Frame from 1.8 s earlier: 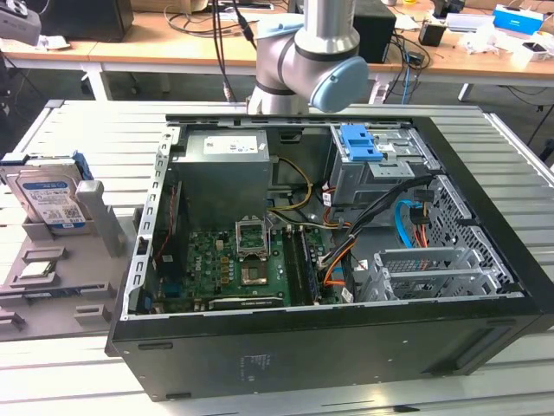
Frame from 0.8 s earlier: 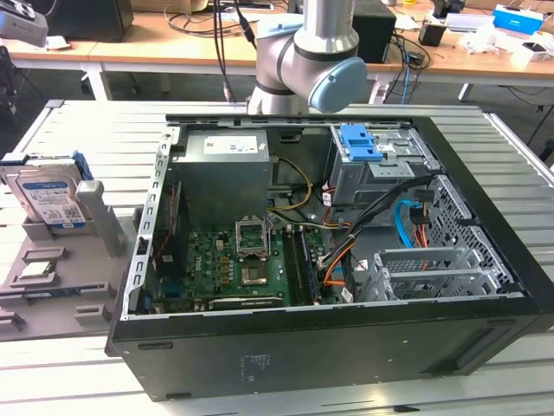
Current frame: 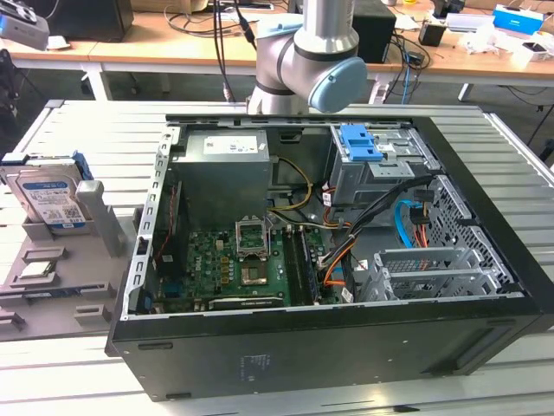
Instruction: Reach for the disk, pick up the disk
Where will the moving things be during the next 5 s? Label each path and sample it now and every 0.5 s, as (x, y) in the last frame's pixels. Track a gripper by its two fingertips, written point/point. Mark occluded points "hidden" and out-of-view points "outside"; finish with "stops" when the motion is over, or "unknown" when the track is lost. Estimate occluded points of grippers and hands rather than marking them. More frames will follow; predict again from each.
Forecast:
black robot gripper: (0, 162)/(19, 136) (0, 165)/(21, 138) (0, 168)/(22, 141) (0, 170)/(24, 143) (1, 173)/(25, 145) (3, 175)/(26, 147) (5, 176)/(28, 149) (8, 177)/(30, 150) (11, 178)/(32, 152) (13, 179)/(34, 154) (15, 181)/(35, 157)

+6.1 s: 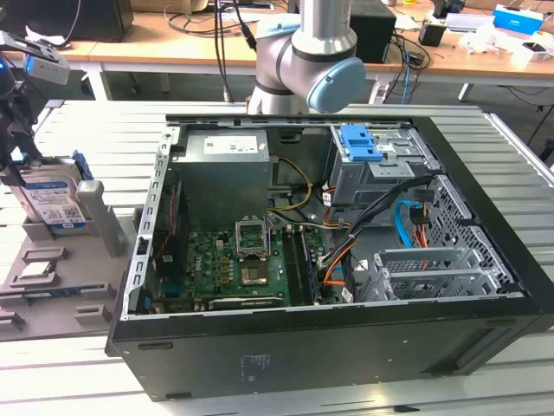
black robot gripper: (19, 185)/(39, 162) (20, 187)/(40, 165) (22, 189)/(41, 167) (23, 192)/(42, 169) (24, 194)/(43, 171) (26, 196)/(44, 173) (27, 196)/(43, 175) (28, 195)/(41, 177) (29, 193)/(39, 178) stops

